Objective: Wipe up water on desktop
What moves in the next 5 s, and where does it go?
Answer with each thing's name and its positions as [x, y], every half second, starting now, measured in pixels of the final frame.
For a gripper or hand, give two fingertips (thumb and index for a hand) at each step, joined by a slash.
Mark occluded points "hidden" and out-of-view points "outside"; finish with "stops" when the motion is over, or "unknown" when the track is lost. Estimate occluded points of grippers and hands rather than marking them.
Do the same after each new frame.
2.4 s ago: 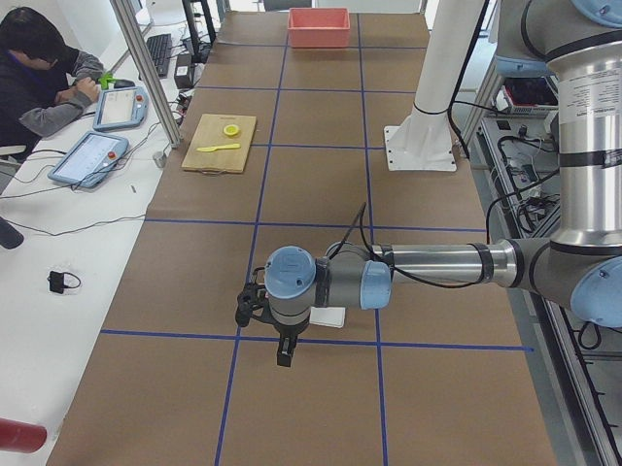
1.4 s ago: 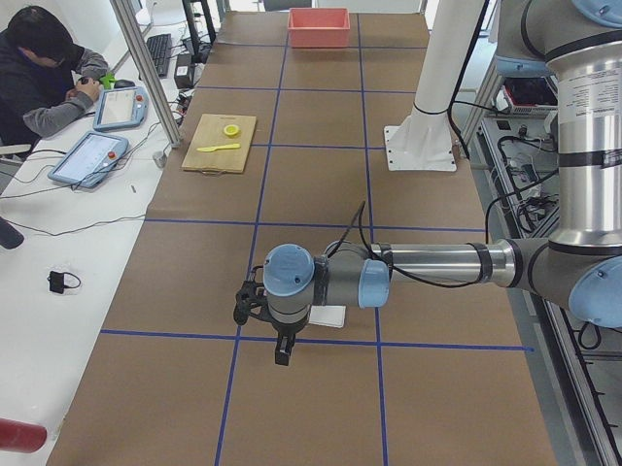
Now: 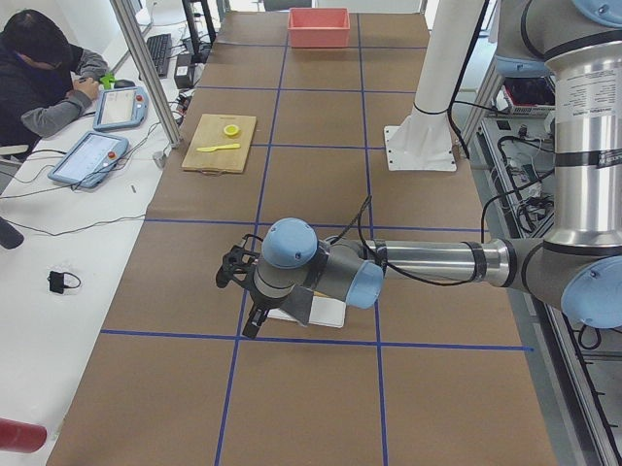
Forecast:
hand on the right: outside outside outside outside outside outside outside [71, 91]/[65, 97] [67, 87]/[61, 95] [63, 84]/[56, 92] [59, 71]/[52, 75]
robot's left gripper: [250, 329]/[267, 296] [252, 317]/[265, 284] [265, 310]/[274, 277] [263, 314]/[272, 282] [263, 307]/[272, 278] [268, 301]/[274, 279] [270, 299]/[275, 280] [273, 289]/[274, 287] [274, 284]/[274, 284] [271, 291]/[274, 279] [268, 301]/[277, 270]

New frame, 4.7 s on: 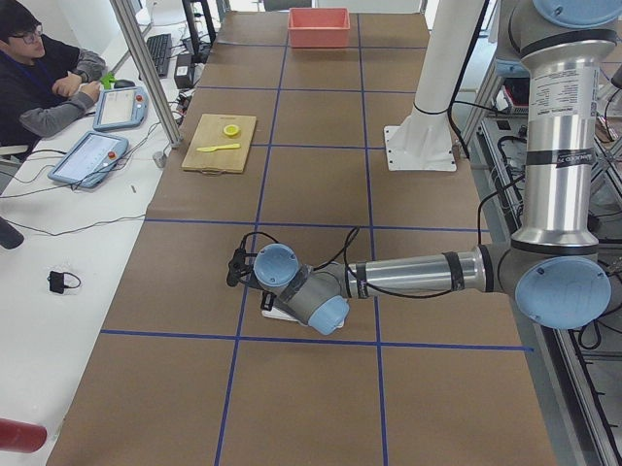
dark gray cloth: [295, 302] [295, 302] [295, 302] [295, 302] [295, 302] [291, 293] [285, 280] [279, 267] [270, 231] [261, 192] [268, 168]
hand on the left: [96, 84]/[100, 89] [95, 85]/[99, 91] [94, 86]/[98, 92] [93, 86]/[97, 92] [89, 80]/[94, 87] [82, 89]/[87, 95] [73, 103]/[78, 109] [65, 117]/[70, 123] [81, 117]/[87, 122] [100, 113]/[107, 119] [104, 112]/[110, 119]
hand on the right: [61, 83]/[54, 91] [58, 61]/[50, 61] [54, 39]/[46, 31] [52, 19]/[42, 5] stops
robot's left gripper: [269, 298]/[276, 272] [270, 301]/[278, 270] [273, 301]/[281, 272] [276, 295]/[281, 279] [278, 287]/[279, 286] [278, 285]/[278, 284] [275, 273]/[275, 272] [268, 248]/[268, 247] [256, 198]/[256, 197] [250, 167]/[250, 166] [255, 138]/[255, 137]
robot's right gripper: outside outside outside outside outside outside outside outside outside outside [300, 7]/[292, 3]

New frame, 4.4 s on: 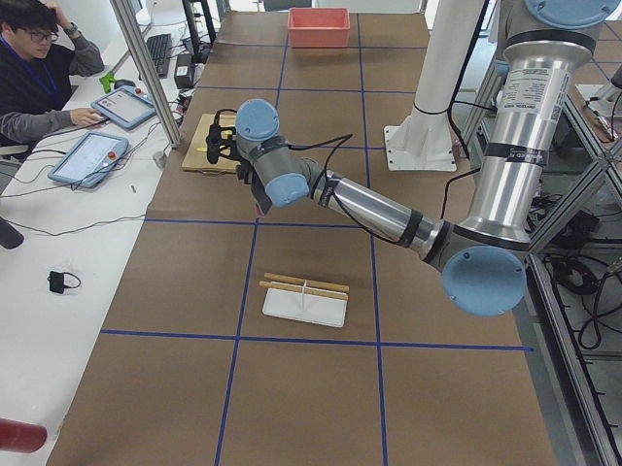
dark gray cloth: [260, 194] [267, 170] [274, 147] [280, 126] hidden hidden hidden hidden hidden hidden hidden
hand on the left: [99, 114]/[107, 119] [103, 112]/[110, 119] [107, 110]/[113, 118] [109, 107]/[114, 116] [100, 98]/[104, 105] [90, 88]/[94, 94] stops
hand on the right: [54, 16]/[45, 7] [54, 17]/[44, 7] [54, 17]/[43, 7] [53, 18]/[43, 8] [53, 19]/[42, 10] [53, 21]/[42, 11] outside outside outside outside [68, 39]/[63, 32]
robot's left gripper: [250, 170]/[250, 169] [254, 141]/[254, 140] [262, 117]/[262, 116] [272, 104]/[271, 103] [280, 93]/[280, 92] [284, 88]/[284, 87] [290, 78]/[290, 77] [294, 66]/[293, 65] [293, 61]/[293, 60] stops
robot's right gripper: outside [301, 4]/outside [291, 26]/[283, 23] [289, 38]/[280, 37] [292, 55]/[282, 54] [295, 62]/[285, 61] [296, 63]/[286, 63] [296, 64]/[286, 63] [300, 71]/[289, 70] [302, 81]/[291, 77] [301, 86]/[290, 80]

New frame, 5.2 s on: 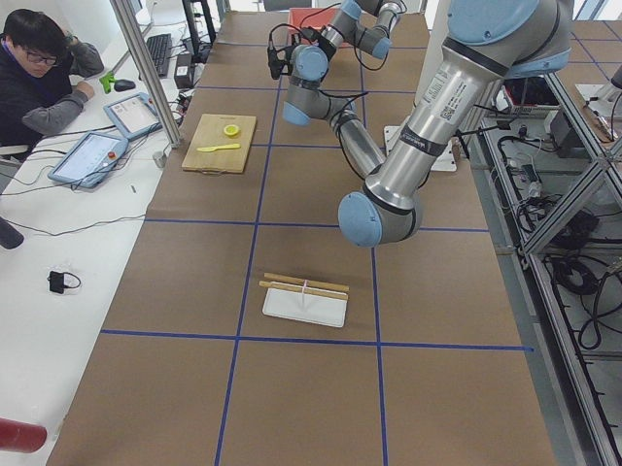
hand on the right: [68, 39]/[63, 32] [69, 40]/[65, 33] [70, 41]/[65, 34] [70, 41]/[65, 34] [70, 41]/[65, 34] [70, 41]/[65, 34] [67, 39]/[60, 32] [64, 37]/[53, 29] [60, 35]/[47, 26] stops
robot's left gripper: [295, 56]/[295, 55] [293, 57]/[293, 56] [294, 57]/[294, 56] [294, 58]/[294, 57] [291, 62]/[290, 58] [274, 84]/[270, 56] [255, 105]/[252, 75] [236, 124]/[241, 94] [210, 150]/[227, 125] [197, 192]/[221, 172] [203, 246]/[227, 226]
robot's right gripper: [301, 87]/[291, 81] [302, 88]/[291, 81] [297, 88]/[293, 85] [294, 86]/[294, 86] [294, 85]/[293, 85] [293, 84]/[293, 84] [292, 82]/[291, 82] [286, 79]/[286, 79] stops

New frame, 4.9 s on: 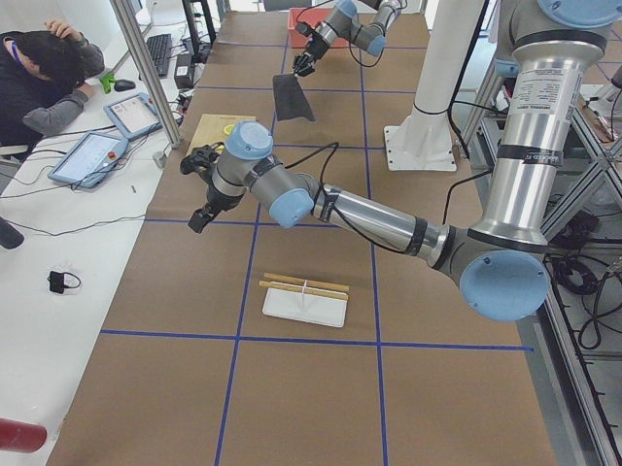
dark gray cloth: [292, 100] [292, 101] [292, 103] [293, 100] [293, 96] [291, 100] [288, 106] [286, 114] [291, 130] [295, 142] [293, 118]
hand on the right: [58, 34]/[46, 25] [58, 34]/[46, 26] [58, 35]/[46, 26] [58, 35]/[46, 26] [58, 35]/[46, 26] [66, 43]/[57, 39] [78, 55]/[73, 58] [87, 66]/[87, 75] [85, 66]/[84, 74] [83, 66]/[80, 72] [81, 62]/[77, 69]
robot's left gripper: [198, 231]/[223, 212] [224, 291]/[245, 266] [245, 340]/[262, 309] [257, 350]/[271, 317] [257, 349]/[271, 316] [257, 350]/[271, 317] [257, 350]/[271, 317] [257, 350]/[271, 317] [259, 353]/[273, 319] stops
robot's right gripper: [286, 79]/[286, 79] [286, 80]/[286, 80] [287, 80]/[286, 80] [287, 82]/[287, 82] [287, 76]/[287, 76] [283, 61]/[283, 61] [279, 75]/[279, 75] [285, 115]/[285, 114] [288, 137]/[288, 137] [285, 135]/[285, 134] [282, 105]/[282, 104]

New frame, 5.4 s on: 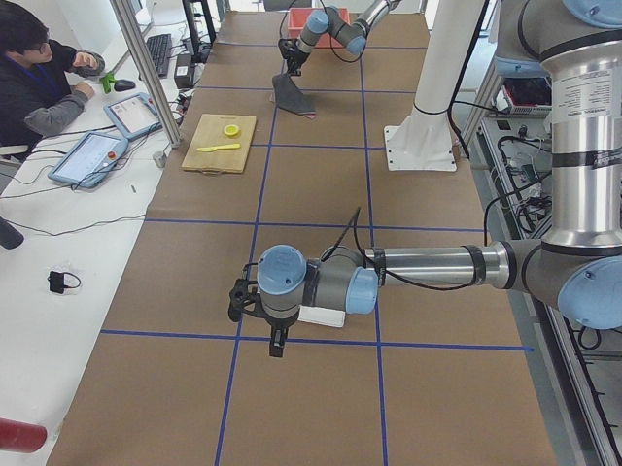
dark gray cloth: [291, 96] [291, 105] [292, 115] [293, 121] [293, 125] [292, 117] [290, 90] [287, 75] [289, 55] [296, 32] [302, 9]
hand on the left: [90, 86]/[94, 92] [90, 86]/[94, 92] [89, 86]/[93, 92] [85, 87]/[89, 93] [80, 89]/[84, 95] [77, 89]/[81, 96] [77, 89]/[81, 96] [76, 89]/[81, 96] [79, 88]/[84, 95] [86, 85]/[90, 92] [92, 83]/[96, 89]
hand on the right: [80, 58]/[74, 65] [66, 53]/[66, 53] [53, 47]/[59, 41] [35, 42]/[39, 33] [16, 38]/[14, 28] [5, 35]/[0, 26] [6, 36]/[0, 27] [10, 35]/[6, 25] [22, 46]/[19, 40] [42, 68]/[37, 69] [61, 90]/[55, 98]
robot's right gripper: [285, 78]/[285, 77] [282, 75]/[282, 74] [281, 112]/[281, 111] [284, 137]/[284, 136] [285, 131]/[285, 131] [289, 99]/[289, 99] [287, 71]/[287, 70] [287, 54]/[287, 54] [283, 29]/[283, 29] [290, 3]/[290, 3] outside

